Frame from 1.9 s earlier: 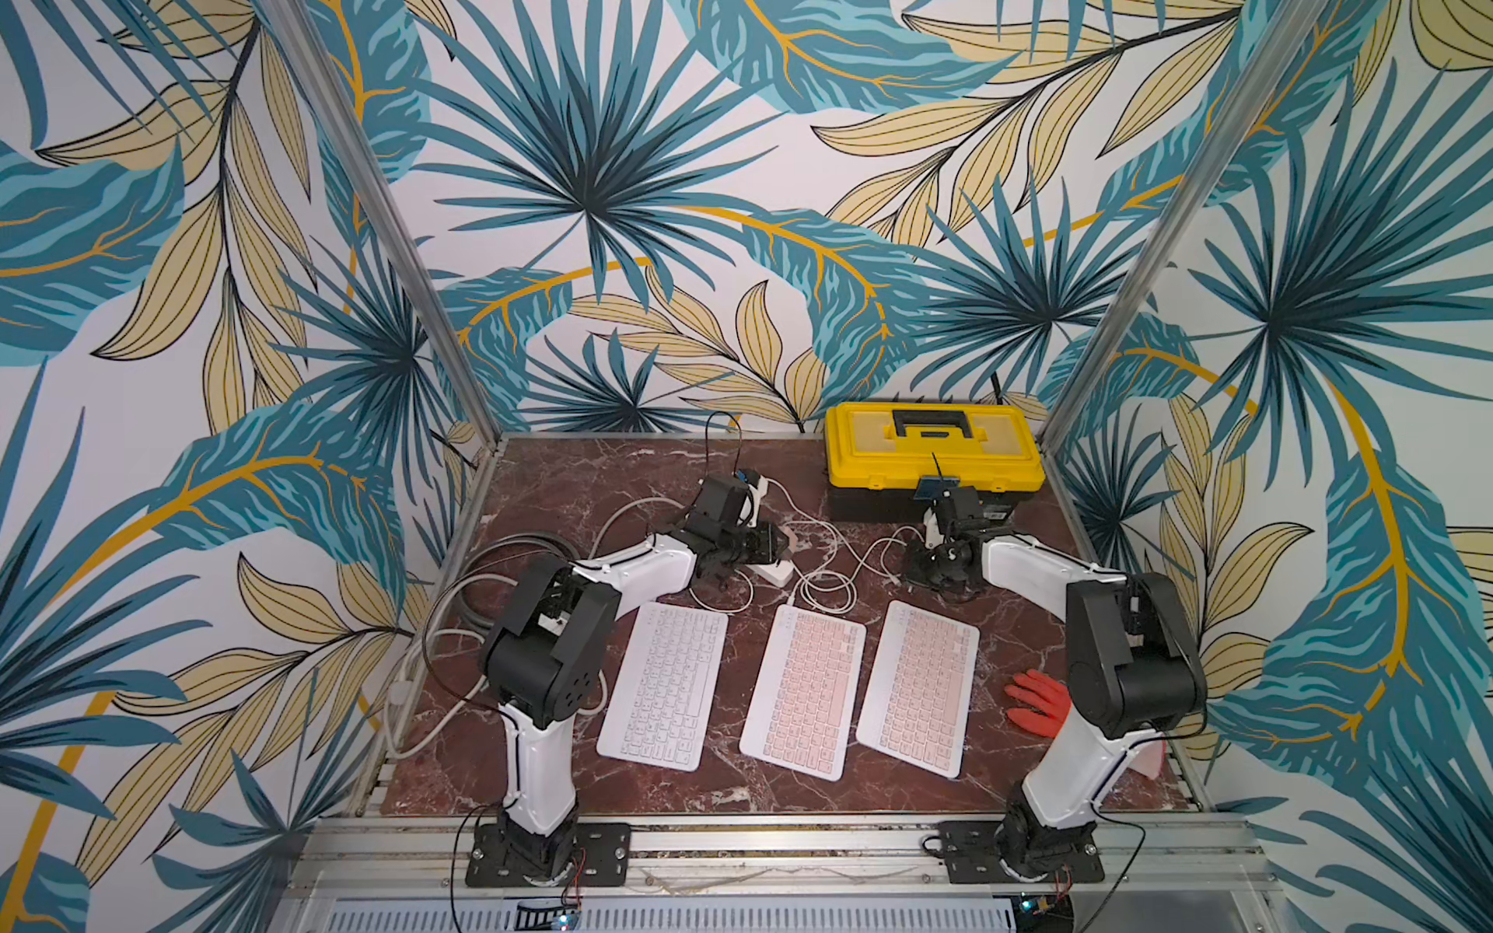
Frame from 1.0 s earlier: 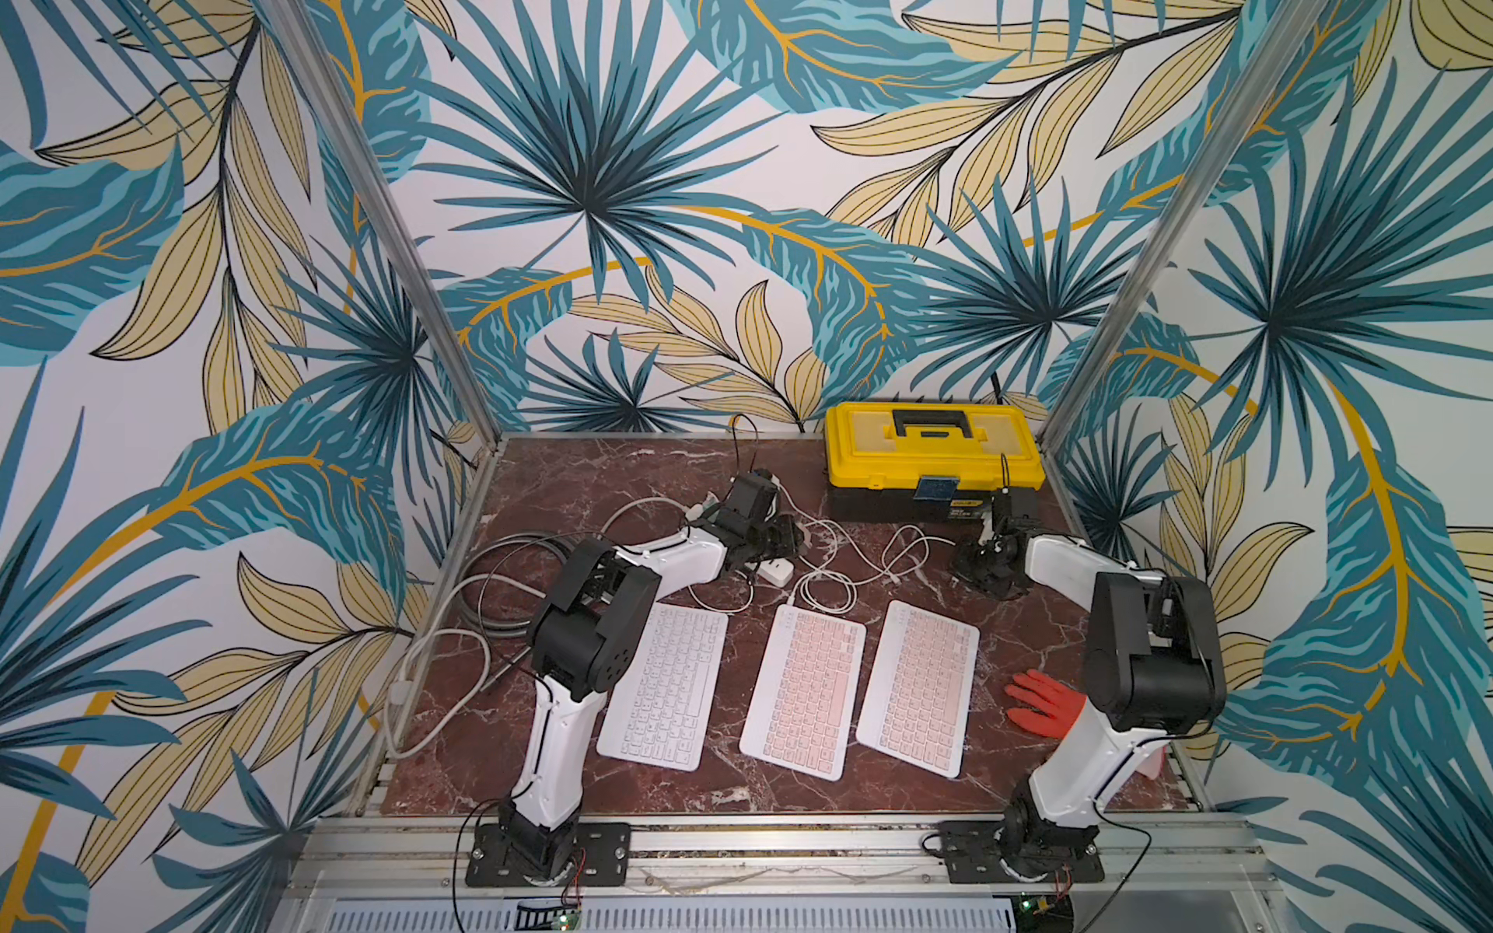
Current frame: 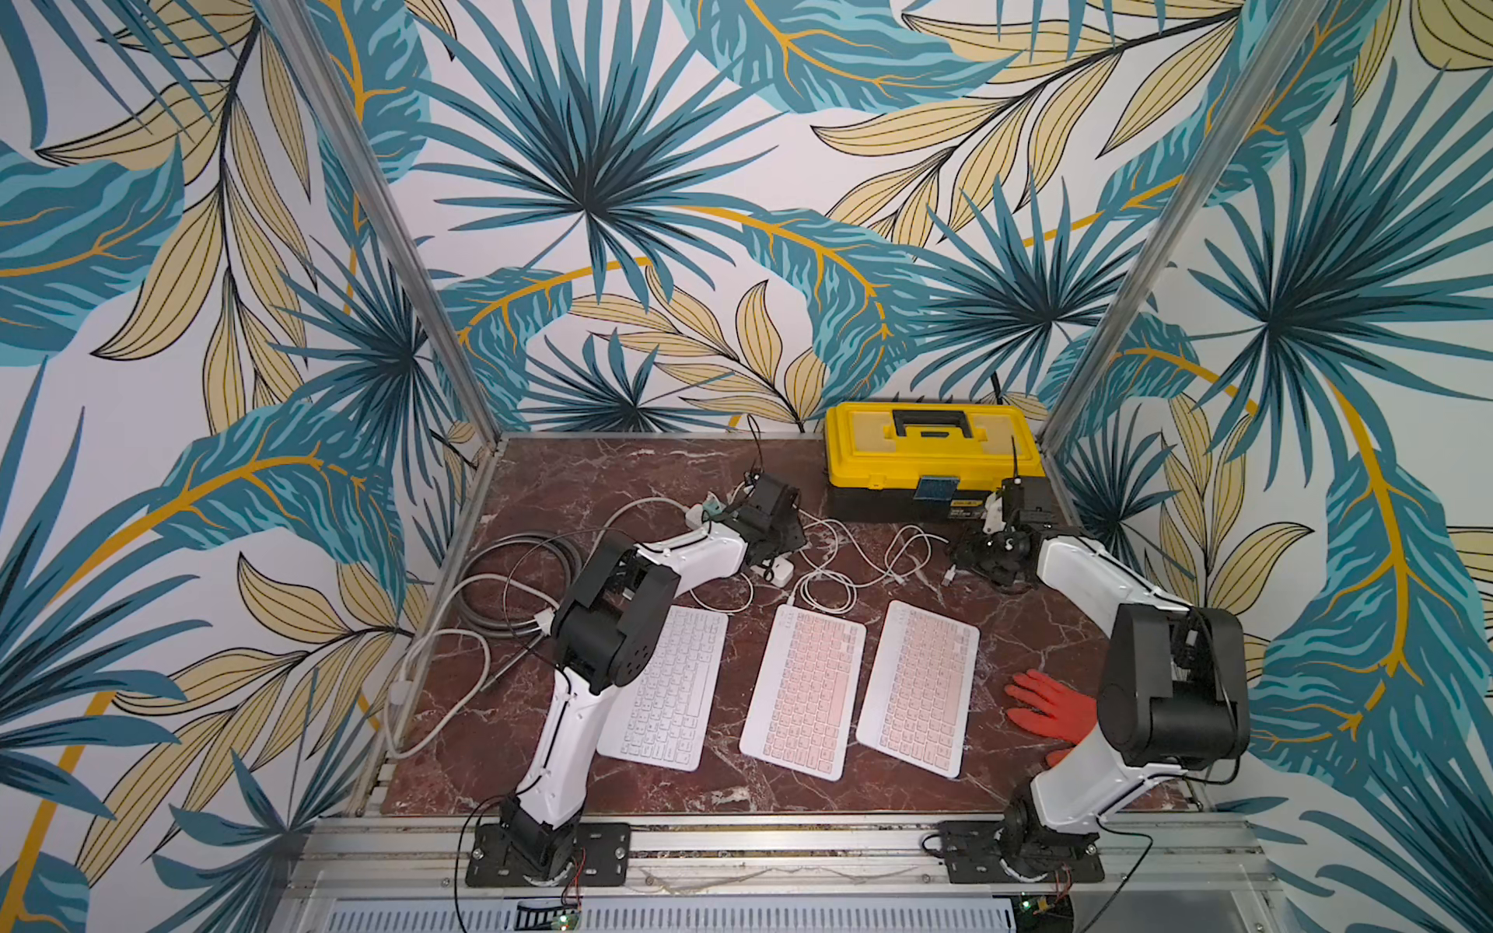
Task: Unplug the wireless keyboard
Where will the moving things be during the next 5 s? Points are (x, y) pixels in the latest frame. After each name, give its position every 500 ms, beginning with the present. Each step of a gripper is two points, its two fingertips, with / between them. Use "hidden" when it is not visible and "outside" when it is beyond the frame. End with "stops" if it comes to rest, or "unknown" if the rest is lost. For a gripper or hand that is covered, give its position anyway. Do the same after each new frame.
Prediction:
robot's left gripper: (780, 534)/(794, 529) (770, 536)/(809, 522) (752, 531)/(791, 518) (728, 587)/(762, 579) (744, 617)/(769, 617) (755, 637)/(777, 641) (757, 644)/(778, 648) (767, 657)/(787, 664) (779, 665)/(798, 675) (784, 678)/(800, 689) (784, 681)/(800, 690)
robot's right gripper: (945, 551)/(967, 563) (921, 553)/(946, 562) (859, 565)/(884, 570) (819, 590)/(842, 595) (785, 592)/(805, 597) (789, 590)/(804, 594) (784, 600)/(792, 602) (785, 601)/(788, 602) (786, 603)/(789, 604) (789, 603)/(791, 604) (795, 593)/(795, 593)

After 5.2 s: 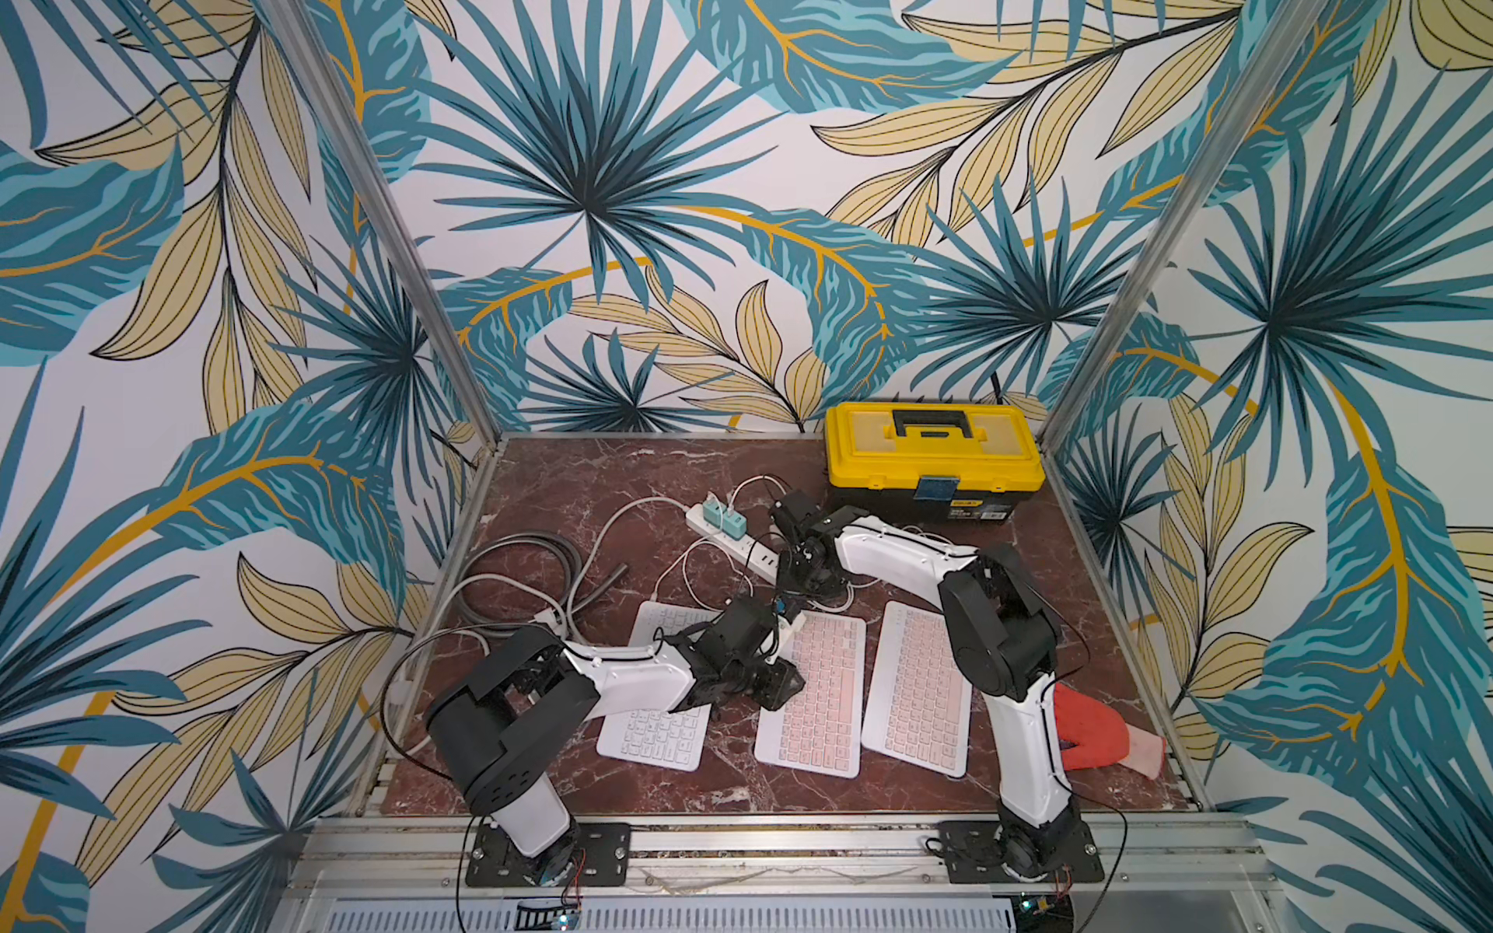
robot's left gripper: (784, 681)/(800, 690) (784, 681)/(800, 690) (784, 681)/(800, 690) (784, 681)/(800, 690) (787, 686)/(802, 695) (787, 688)/(802, 696) (784, 686)/(800, 695) (772, 675)/(790, 681) (758, 607)/(778, 606) (700, 555)/(720, 545) (672, 550)/(690, 535)
robot's right gripper: (798, 592)/(798, 592) (787, 595)/(799, 598) (779, 603)/(787, 605) (784, 604)/(787, 604) (784, 602)/(787, 602) (811, 589)/(814, 590) (813, 588)/(819, 588) (795, 585)/(819, 587) (818, 542)/(844, 544) (791, 526)/(813, 526) (747, 545)/(766, 535)

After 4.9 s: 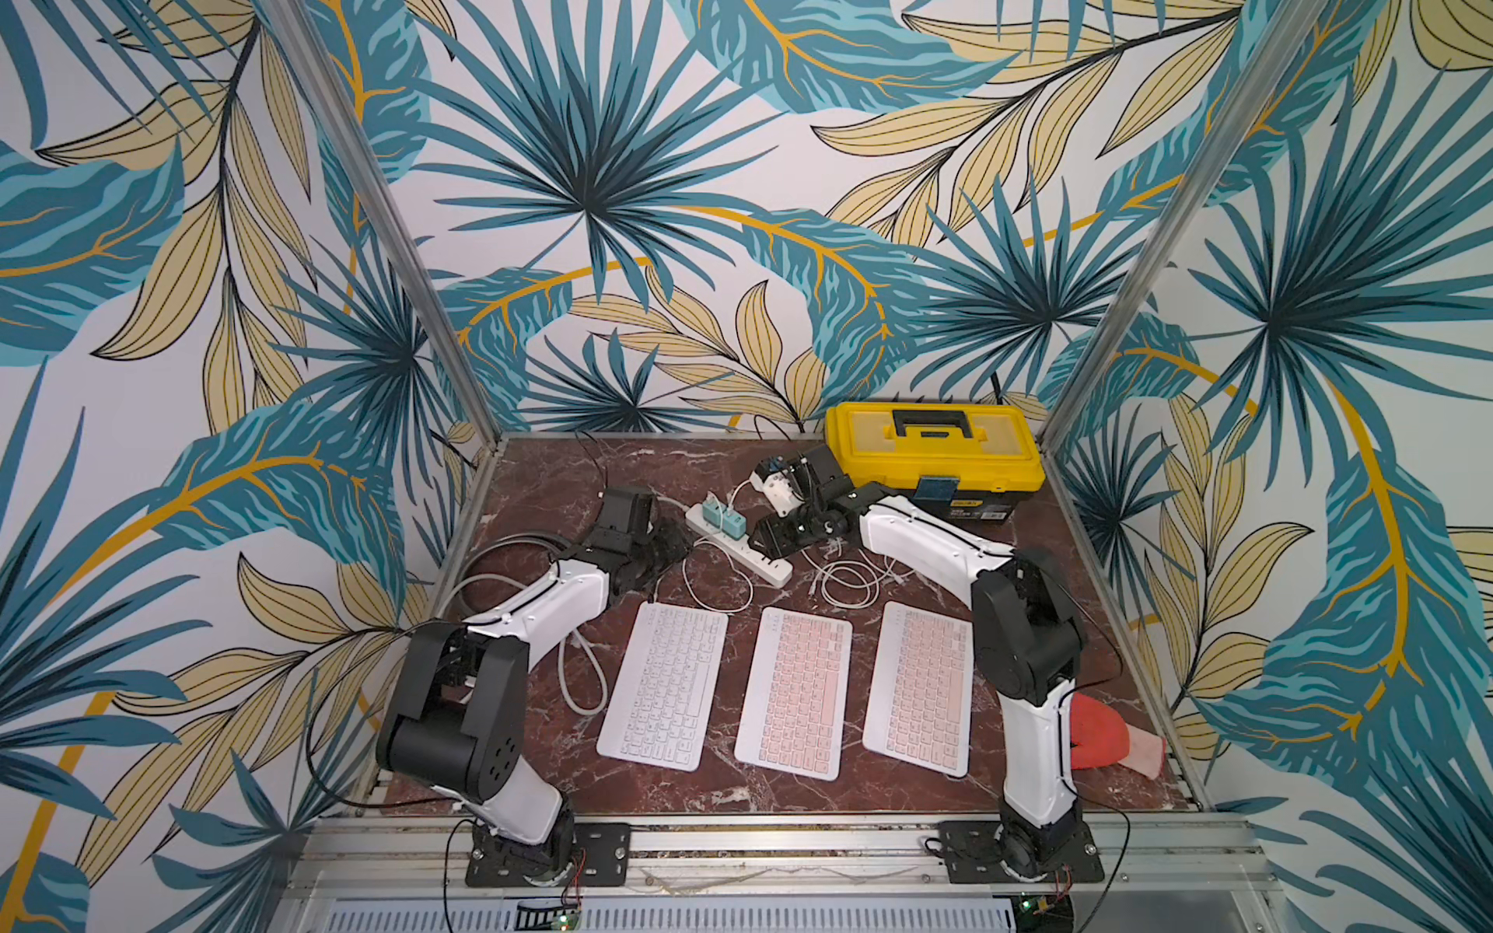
robot's left gripper: (672, 551)/(691, 536) (677, 532)/(695, 516) (688, 533)/(703, 518) (691, 541)/(705, 526) (697, 538)/(707, 527) (704, 540)/(710, 533) stops
robot's right gripper: (751, 543)/(770, 534) (729, 529)/(748, 516) (721, 533)/(735, 522) (716, 535)/(730, 522) (722, 534)/(732, 526) (722, 532)/(732, 526) (720, 535)/(730, 527) (725, 530)/(735, 526) (724, 536)/(734, 529) (728, 540)/(738, 531) (707, 514)/(717, 507)

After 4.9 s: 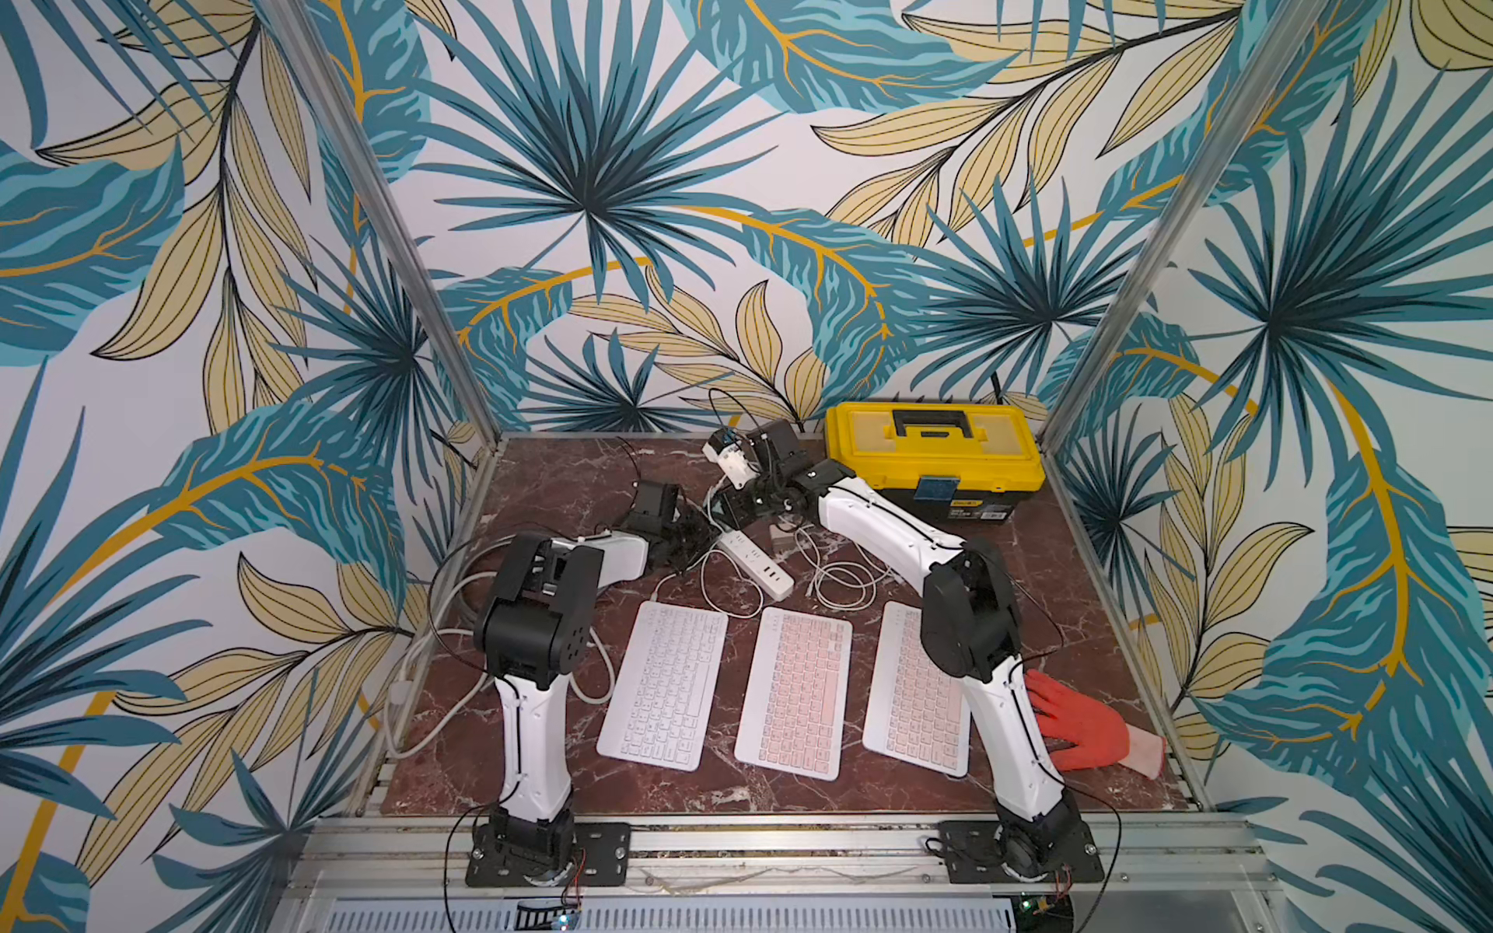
teal USB charger: (728, 513) (763, 539) (769, 540) (776, 540) (781, 543) (783, 547) (788, 552) (788, 571) (772, 585) (772, 574) (779, 537)
robot's left gripper: (714, 543)/(719, 536) (713, 542)/(719, 535) (707, 551)/(720, 538) (726, 521)/(744, 512) (776, 524)/(787, 524) (778, 531)/(788, 531) (776, 540)/(784, 540) (779, 541)/(783, 541) (769, 546)/(775, 545) (735, 553)/(748, 549) (746, 547)/(761, 557)
robot's right gripper: (708, 511)/(718, 505) (756, 537)/(766, 532) (785, 521)/(795, 519) (776, 549)/(781, 545) (773, 551)/(775, 547) (775, 555)/(776, 551) (775, 557)/(776, 553) (774, 553)/(775, 551) (773, 551)/(773, 550) (773, 539)/(773, 539) (775, 497)/(775, 496)

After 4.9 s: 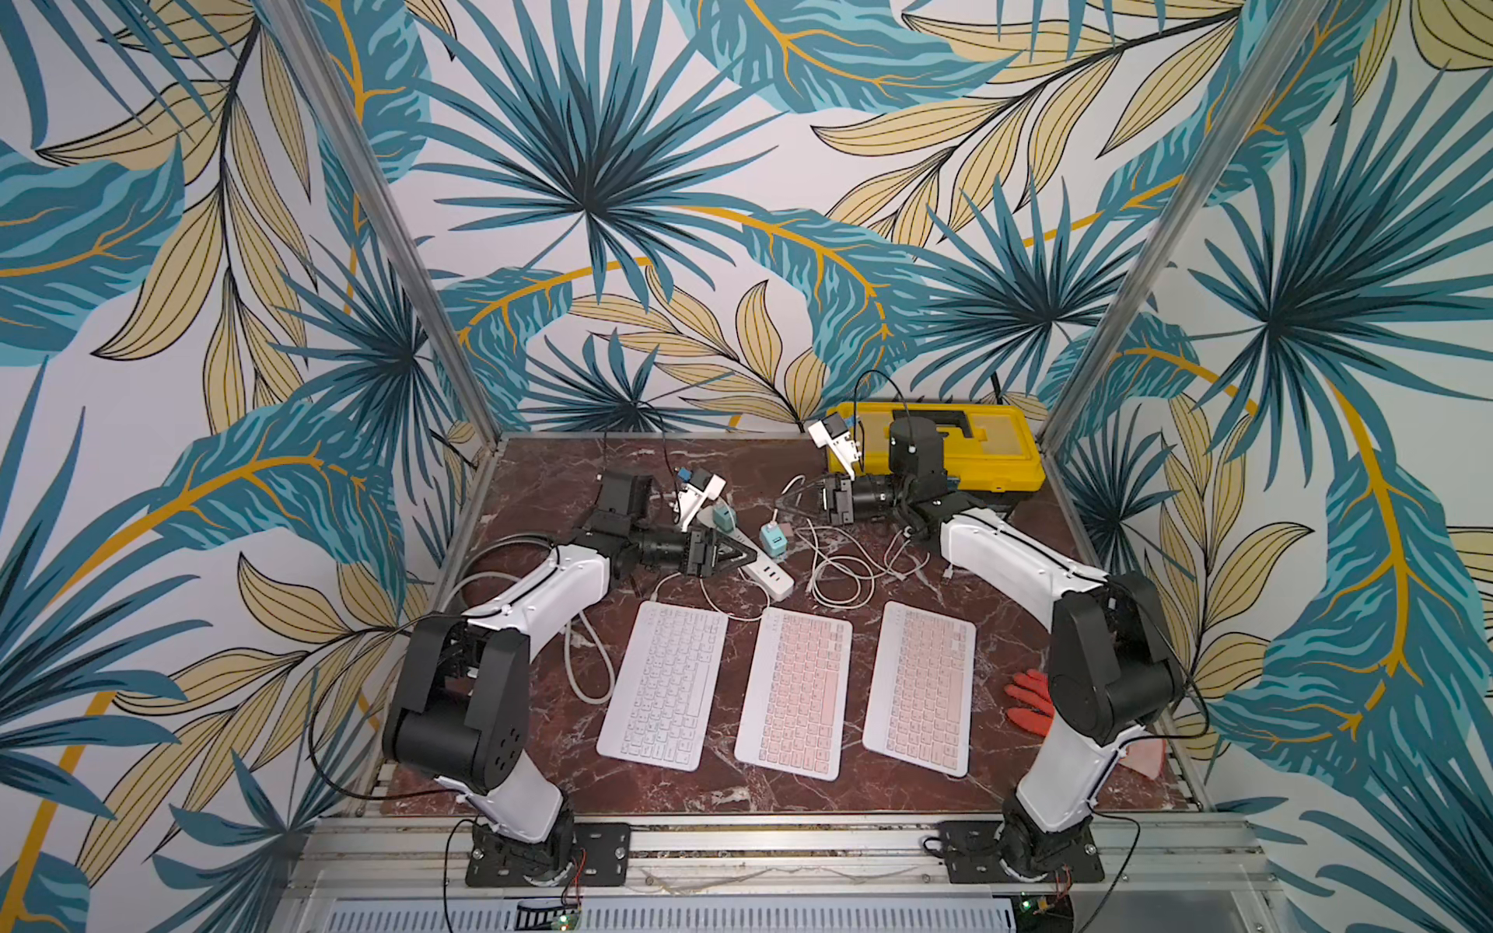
robot's left gripper: (743, 551)/(756, 556) (768, 535)/(793, 566) (768, 519)/(793, 555) (769, 503)/(793, 540) (781, 500)/(801, 530) (780, 510)/(793, 529) (779, 519)/(791, 537) (783, 526)/(792, 542) (788, 531)/(796, 546) (789, 539)/(797, 553) (792, 545)/(799, 558)
robot's right gripper: (775, 503)/(775, 503) (780, 485)/(780, 485) (778, 478)/(778, 479) (779, 472)/(779, 472) (779, 470)/(779, 470) (789, 470)/(788, 471) (792, 491)/(796, 493) (792, 524)/(797, 517) (791, 532)/(793, 524) (783, 529)/(784, 524) (782, 531)/(782, 530)

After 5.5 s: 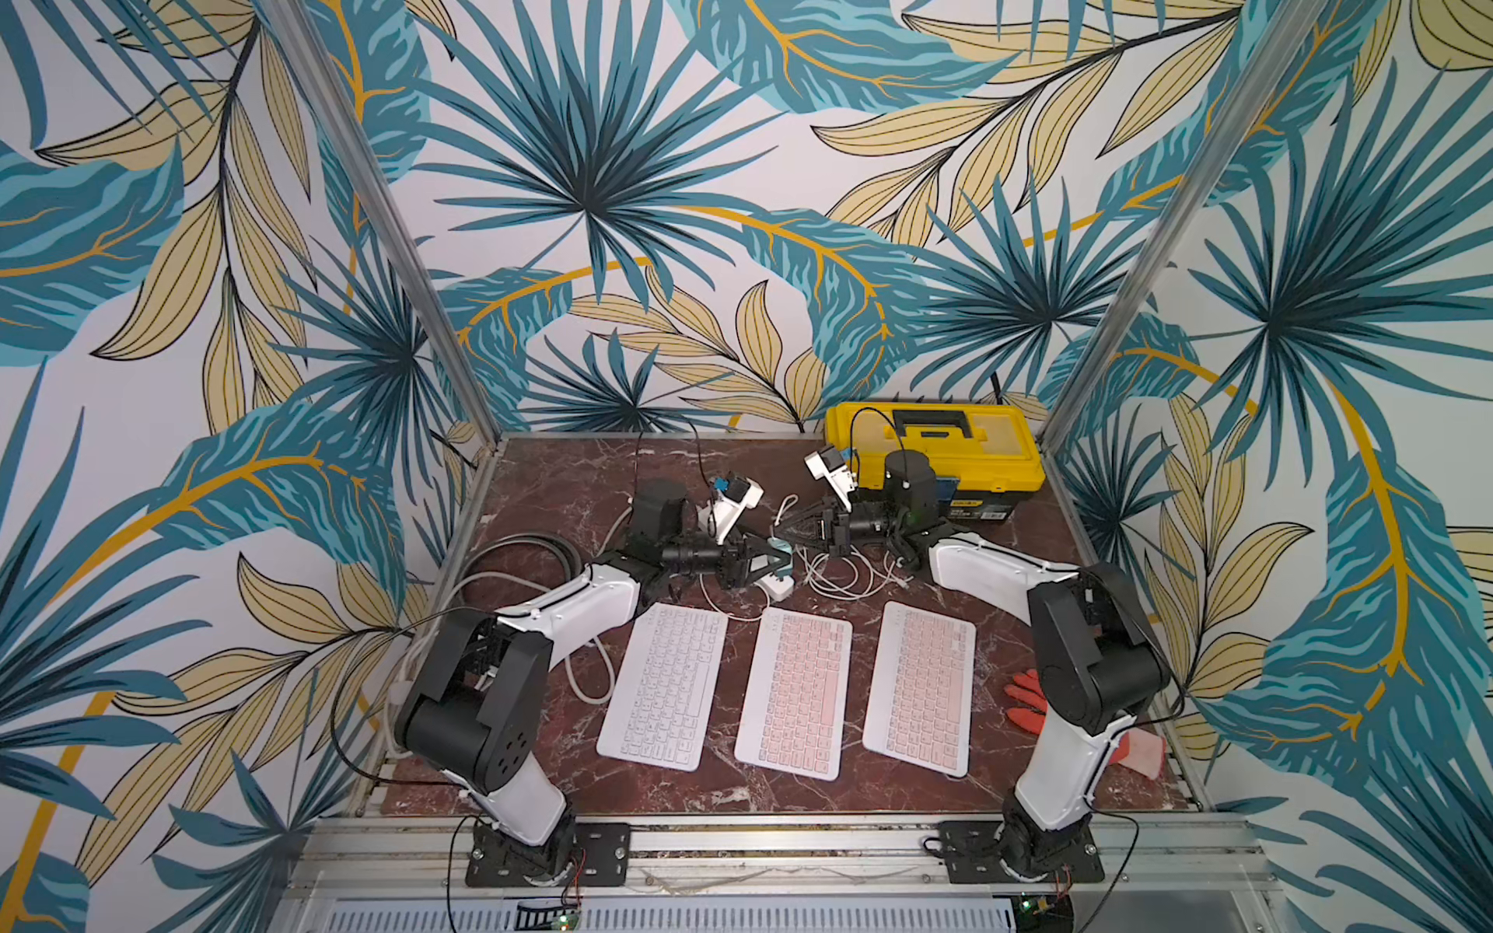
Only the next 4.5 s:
teal USB charger: (779, 550) (779, 546) (781, 555) (784, 574) (782, 564) (786, 567) (783, 575) (784, 591) stops
robot's left gripper: (781, 548)/(790, 560) (779, 543)/(788, 557) (783, 552)/(791, 565) (788, 571)/(794, 581) (782, 556)/(791, 567) (790, 567)/(796, 578) (783, 563)/(792, 573) (788, 591)/(795, 600) stops
robot's right gripper: (775, 529)/(775, 528) (773, 521)/(773, 520) (775, 531)/(775, 530) (776, 549)/(777, 548) (773, 529)/(774, 528) (779, 541)/(779, 540) (777, 532)/(777, 531) (781, 522)/(784, 517) (789, 541)/(792, 534) (779, 569)/(781, 561)

